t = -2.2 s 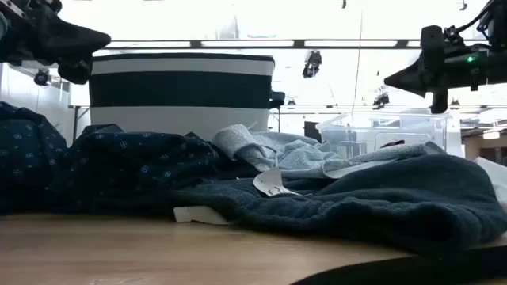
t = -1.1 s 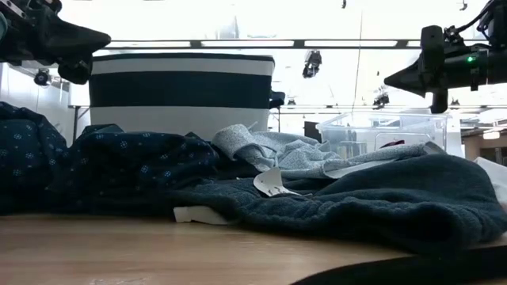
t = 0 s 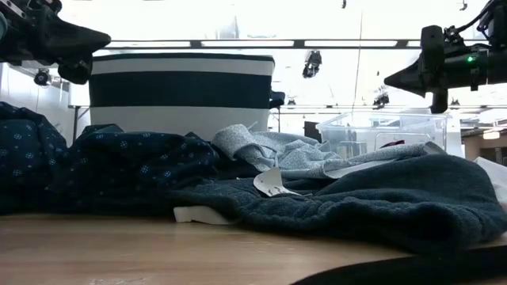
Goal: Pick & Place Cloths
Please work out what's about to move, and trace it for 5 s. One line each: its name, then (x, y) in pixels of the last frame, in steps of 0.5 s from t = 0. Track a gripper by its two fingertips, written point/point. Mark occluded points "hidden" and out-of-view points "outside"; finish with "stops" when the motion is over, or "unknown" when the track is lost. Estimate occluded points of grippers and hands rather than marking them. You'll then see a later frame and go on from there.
light gray cloth: (305, 155) (305, 155) (305, 155) (305, 155) (305, 155) (305, 155) (305, 156) (311, 144) (282, 115) (253, 87) (237, 73)
robot's right gripper: (383, 82)/(383, 82) (385, 44)/(385, 44) (388, 29)/(388, 30) (340, 8)/(336, 19) (316, 100)/(316, 107) (301, 172)/(302, 158) (298, 166)/(298, 160) (293, 107)/(293, 107) outside outside outside

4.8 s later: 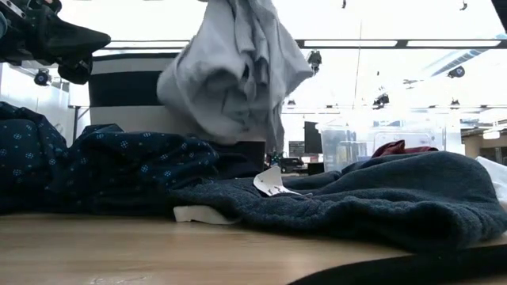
light gray cloth: (235, 70) (239, 78) (240, 85) (240, 92) (240, 95) (240, 95) (240, 95) (240, 95) (236, 96) (231, 92) (225, 66)
robot's right gripper: outside outside (227, 67)/(228, 67) (226, 58)/(232, 54) (228, 27)/(235, 27) (250, 32)/(251, 39) (272, 43)/(277, 45) (273, 82)/(287, 83) (243, 110)/(267, 106) (246, 101)/(250, 100) (225, 46)/(225, 45)

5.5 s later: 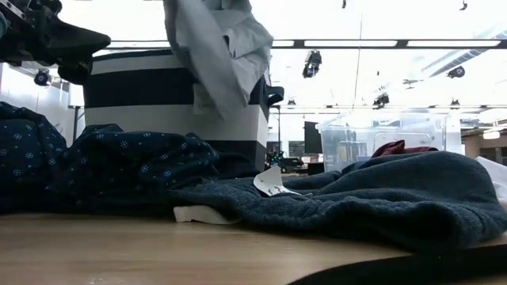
light gray cloth: (219, 41) (198, 14) (223, 25) (227, 60) hidden hidden hidden hidden hidden hidden hidden
robot's right gripper: outside outside outside (228, 16)/(228, 16) (229, 55)/(235, 61) (236, 47)/(243, 57) (240, 63)/(246, 62) (242, 74)/(247, 71) (234, 39)/(239, 39) outside/(208, 7) (213, 45)/(213, 55)

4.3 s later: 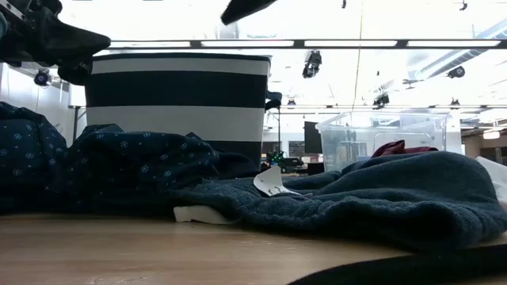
robot's left gripper: (108, 47)/(107, 46) (108, 47)/(107, 47) (108, 49)/(107, 48) (108, 50)/(107, 49) (108, 29)/(108, 28) outside (158, 5)/outside (151, 98)/(125, 83) (138, 164)/(113, 171) (150, 129)/(125, 128) (144, 94)/(129, 90)
robot's right gripper: (222, 15)/(223, 19) (211, 32)/(208, 42) (218, 38)/(217, 40) outside outside (367, 7)/(367, 7) (364, 19)/(364, 19) (361, 24)/(361, 24) (358, 24)/(358, 24) (355, 26)/(355, 26) (353, 32)/(352, 32)

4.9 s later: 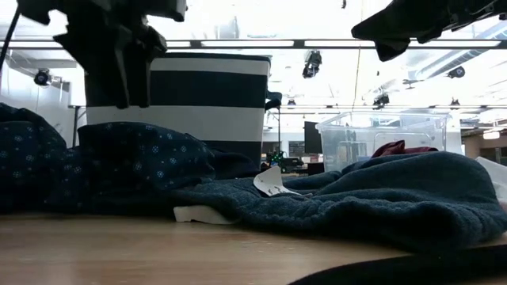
navy patterned shirt: (90, 163) (90, 163) (90, 164) (96, 150) (108, 127) (125, 119) (142, 111) (144, 115) (141, 119) stops
robot's left gripper: (146, 92)/(130, 92) (142, 137)/(126, 133) (144, 176)/(128, 176) (136, 168)/(135, 168) (160, 69)/(160, 69) outside outside (169, 42)/(170, 43) (161, 39)/(168, 48) (146, 12)/(158, 10) (122, 16)/(130, 9)

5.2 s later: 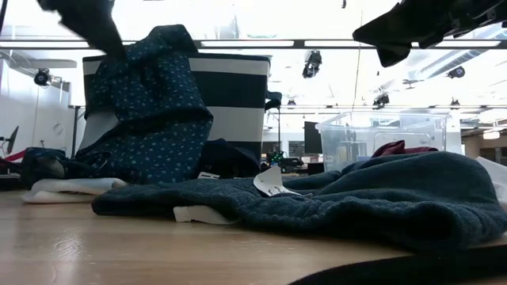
navy patterned shirt: (140, 119) (140, 119) (141, 120) (144, 117) (147, 100) (184, 56) (172, 49) (172, 73) (177, 90) (177, 95) hidden
robot's left gripper: (114, 48)/(126, 49) (122, 89)/(139, 91) (138, 104)/(152, 109) (151, 102)/(151, 102) (179, 18)/(179, 18) outside outside/(155, 1) (171, 16)/(171, 17) (175, 35)/(181, 36) (164, 40)/(173, 42) (150, 54)/(155, 54)

